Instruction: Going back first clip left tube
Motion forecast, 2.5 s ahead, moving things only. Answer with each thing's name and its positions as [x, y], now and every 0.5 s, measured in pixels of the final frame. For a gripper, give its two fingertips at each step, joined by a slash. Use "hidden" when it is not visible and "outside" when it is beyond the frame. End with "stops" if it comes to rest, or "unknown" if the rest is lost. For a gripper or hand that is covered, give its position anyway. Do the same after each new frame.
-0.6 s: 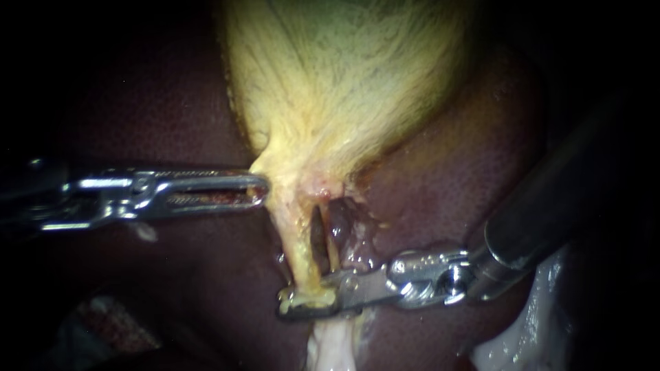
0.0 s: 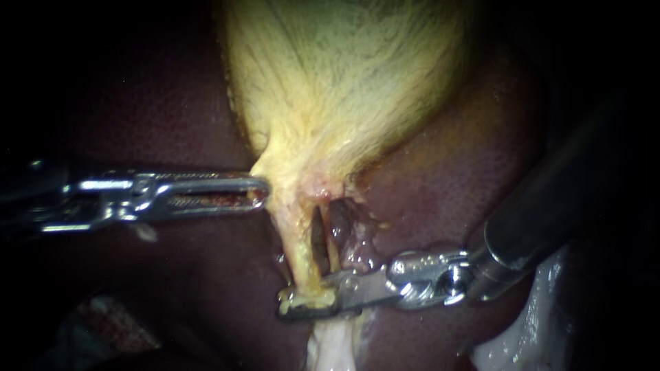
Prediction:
translucent white surgical clip: [307, 299] [314, 280] [320, 283] stops
left gripper: [268, 185]/[266, 198] [268, 186]/[266, 199] [267, 187]/[265, 199] [270, 188]/[268, 200] [277, 188]/[275, 200] [299, 184]/[297, 196]
right gripper: [283, 294]/[278, 312] [292, 272]/[286, 317] [301, 247]/[294, 303] [357, 229]/[350, 291] [397, 214]/[394, 282] [407, 208]/[408, 279]

